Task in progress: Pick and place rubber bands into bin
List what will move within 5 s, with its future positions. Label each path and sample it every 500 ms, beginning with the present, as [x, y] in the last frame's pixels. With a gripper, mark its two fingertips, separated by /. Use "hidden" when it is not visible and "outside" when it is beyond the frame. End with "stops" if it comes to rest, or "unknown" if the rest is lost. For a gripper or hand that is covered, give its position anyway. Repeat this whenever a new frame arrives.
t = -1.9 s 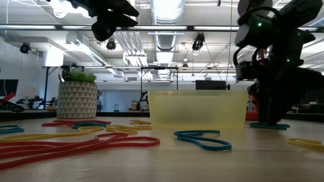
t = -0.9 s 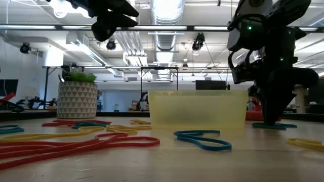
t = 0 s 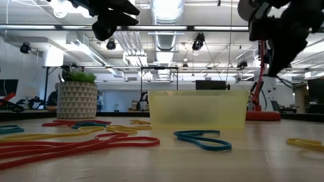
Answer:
blue rubber band: [275, 87] [241, 52] [208, 78] [201, 89] hidden hidden hidden hidden hidden hidden hidden
robot's left gripper: [138, 22]/[138, 14] [138, 20]/[139, 13] [139, 20]/[139, 12] [139, 20]/[139, 12] [128, 30]/[127, 21] [89, 70]/[87, 65] [71, 104]/[65, 103] [77, 119]/[72, 119] [75, 120]/[69, 120] [74, 127]/[70, 127] [74, 126]/[74, 126]
robot's right gripper: [269, 78]/[269, 78] [237, 47]/[237, 47] [206, 71]/[206, 71] [200, 83]/[200, 83] [202, 68]/[202, 72] [223, 16]/[221, 23] [248, 12]/[245, 18] [254, 14]/[249, 26] [254, 15]/[249, 28] stops

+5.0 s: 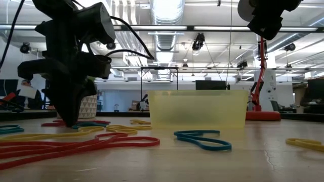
red rubber band: [75, 123] [80, 109] [105, 76] [139, 60] [164, 81] hidden hidden hidden hidden hidden hidden
robot's left gripper: [74, 126]/[74, 126] [86, 90]/[86, 90] [110, 47]/[110, 47] [147, 24]/[147, 24] [174, 58]/[174, 58] [175, 72]/[175, 71] [176, 54]/[176, 50] [159, 32]/[158, 27] [145, 26]/[144, 21] [140, 25]/[139, 19] [141, 24]/[140, 19]
robot's right gripper: [254, 17]/[249, 27] [253, 17]/[249, 27] [252, 19]/[248, 28] [251, 19]/[248, 28] [251, 20]/[248, 27] [251, 21]/[248, 28] [283, 23]/[278, 32] outside outside outside outside

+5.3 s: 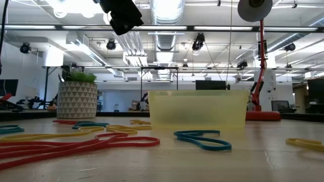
red rubber band: hidden hidden hidden hidden hidden hidden [247, 48] [226, 44] [209, 71] hidden hidden
robot's left gripper: [142, 24]/[140, 18] [142, 24]/[140, 18] [142, 24]/[140, 19] [142, 25]/[140, 19] [142, 25]/[140, 19] [142, 25]/[140, 19] [144, 23]/[142, 17] [145, 24]/[144, 18] [147, 22]/[146, 16] [145, 24]/[144, 18] [107, 68]/[106, 64]
robot's right gripper: outside outside outside outside outside outside [288, 22]/[288, 22] [219, 10]/[219, 10] [206, 47]/[206, 47] [202, 71]/[202, 72] [211, 46]/[210, 51]

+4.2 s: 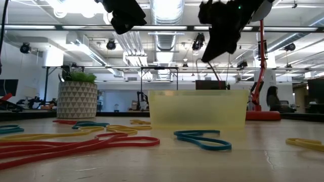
red rubber band: [66, 122] [66, 122] [66, 122] [66, 122] [66, 122] [66, 122] [67, 122] [67, 122] [86, 102] [116, 68] [145, 54]
robot's left gripper: [145, 23]/[144, 18] [142, 27]/[141, 21] [90, 83]/[88, 80] [62, 109]/[60, 109] [67, 119]/[65, 119] [68, 122]/[65, 123] [56, 135]/[54, 136] [59, 135]/[59, 135] [79, 119]/[79, 119] [117, 64]/[117, 64] [148, 25]/[148, 25]
robot's right gripper: [203, 62]/[203, 62] [201, 67]/[202, 69] [225, 29]/[223, 35] [251, 21]/[248, 30] [253, 22]/[248, 35] [252, 22]/[248, 36] [248, 18]/[244, 31] [246, 21]/[243, 32] stops

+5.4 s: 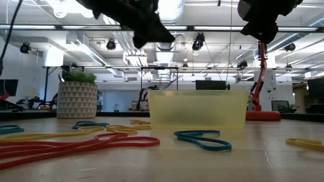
red rubber band: [168, 65] [191, 89] hidden hidden hidden hidden hidden hidden hidden hidden hidden
robot's left gripper: [173, 40]/[173, 40] [188, 72]/[188, 72] [179, 68]/[181, 64] [128, 79]/[127, 77] [132, 104]/[129, 105] [134, 116]/[131, 117] [130, 125]/[128, 126] [127, 126]/[124, 126] [124, 127]/[124, 127] [129, 104]/[129, 104] [129, 113]/[128, 112]

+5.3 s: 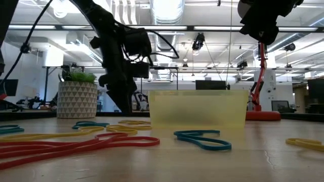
yellow rubber band: [136, 122] [136, 122] [135, 123] [135, 116] [142, 93] [163, 80] [169, 86] hidden hidden hidden hidden
robot's left gripper: [130, 114]/[128, 115] [127, 123]/[125, 123] [116, 136]/[116, 136] [129, 103]/[129, 103] [143, 67]/[143, 67] [160, 50]/[160, 50] [170, 73]/[170, 73] [171, 73]/[172, 71] [149, 36]/[148, 30] [120, 44]/[119, 38] [113, 45]/[112, 39]
robot's right gripper: [242, 25]/[241, 33] [242, 26]/[241, 32] [242, 26]/[241, 32] [242, 26]/[241, 33] [242, 26]/[241, 33] [241, 26]/[240, 32] [239, 25]/[238, 31] [240, 24]/[239, 31] outside/[314, 13] outside [295, 46]/[272, 64]

